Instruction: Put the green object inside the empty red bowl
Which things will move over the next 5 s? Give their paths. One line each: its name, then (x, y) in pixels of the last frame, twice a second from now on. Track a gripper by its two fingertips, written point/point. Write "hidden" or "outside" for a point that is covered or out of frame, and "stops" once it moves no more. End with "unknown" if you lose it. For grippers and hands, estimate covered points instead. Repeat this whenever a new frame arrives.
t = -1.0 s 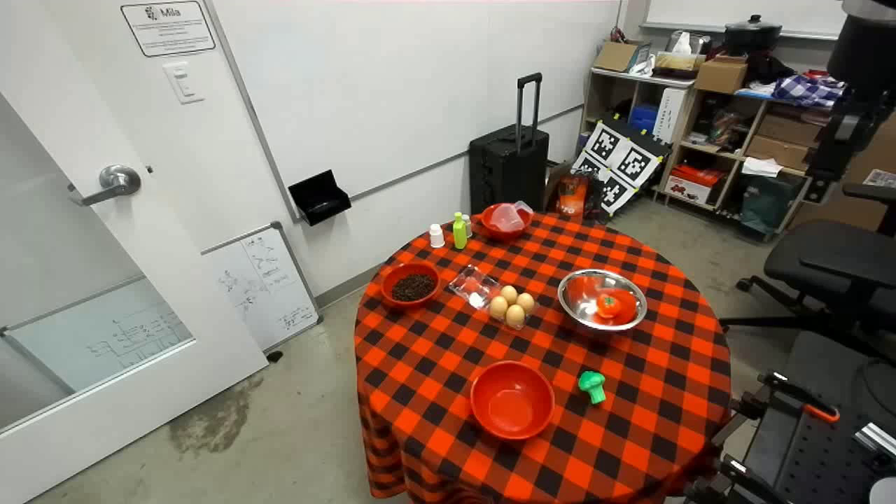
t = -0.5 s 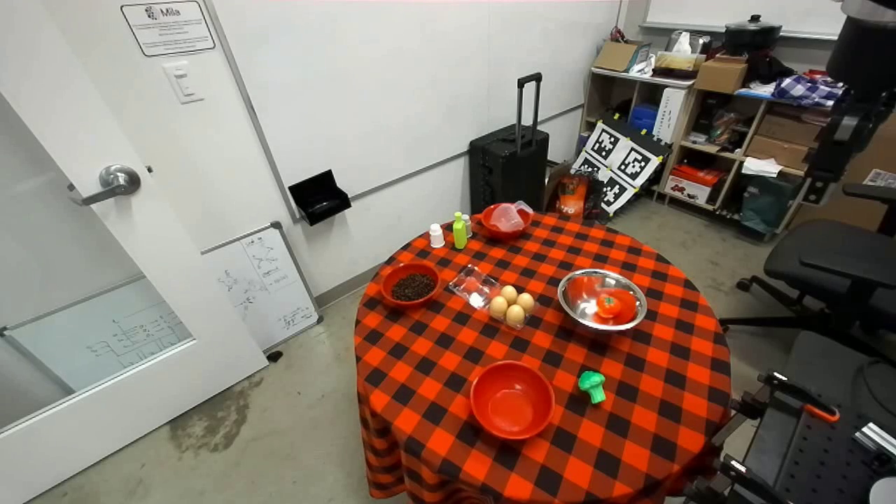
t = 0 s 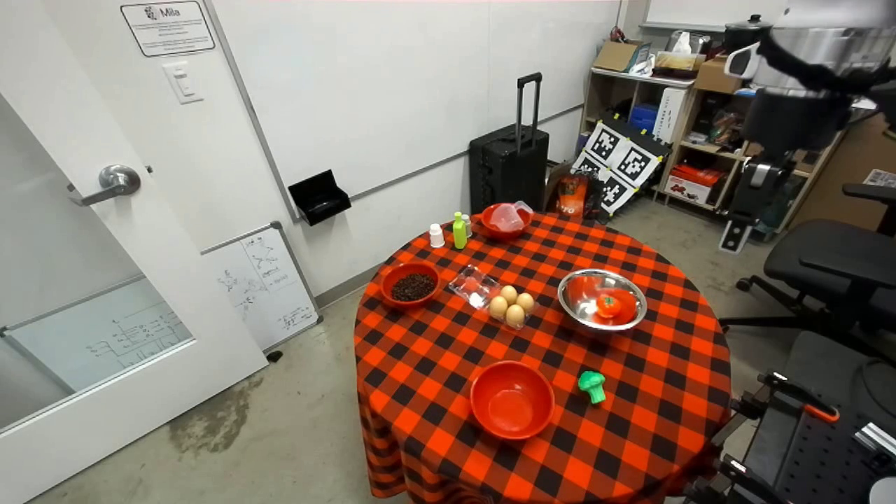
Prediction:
green toy broccoli: (592, 386) (592, 386) (592, 386) (592, 386) (592, 386) (592, 386) (592, 386) (592, 386) (592, 386) (586, 378) (576, 364)
gripper: (747, 221)/(728, 246) (677, 284)/(657, 311) (634, 326)/(614, 357) (618, 352)/(595, 382) (616, 353)/(591, 380) (608, 355)/(583, 381) (616, 367)/(590, 393) (615, 372)/(589, 399) (607, 374)/(582, 400) (596, 381)/(581, 397) (590, 373)/(575, 388)

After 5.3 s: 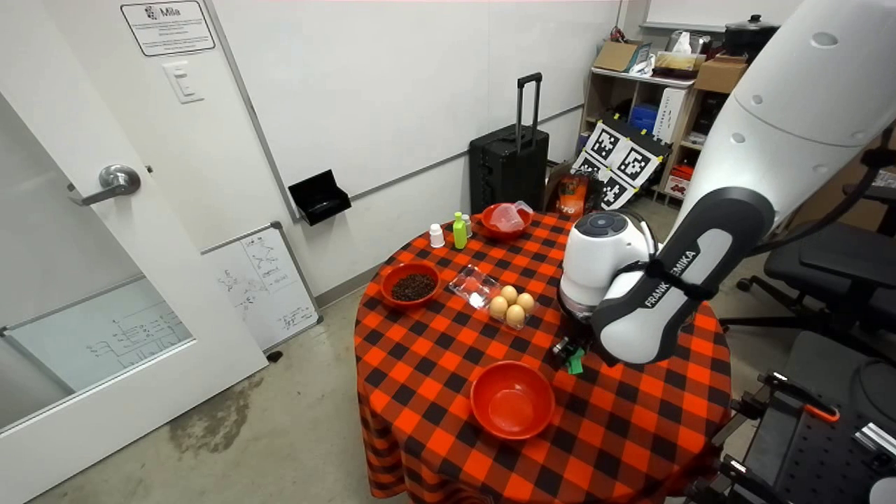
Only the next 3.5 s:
green toy broccoli: (571, 357) (549, 368) (534, 378) (527, 389) (521, 400) (518, 406) stops
gripper: (579, 352)/(563, 367) (554, 352)/(538, 369) (534, 370)/(519, 389) (519, 379)/(505, 399) (522, 394)/(510, 415) (525, 392)/(510, 418) (526, 382)/(505, 415) (520, 351)/(497, 381)

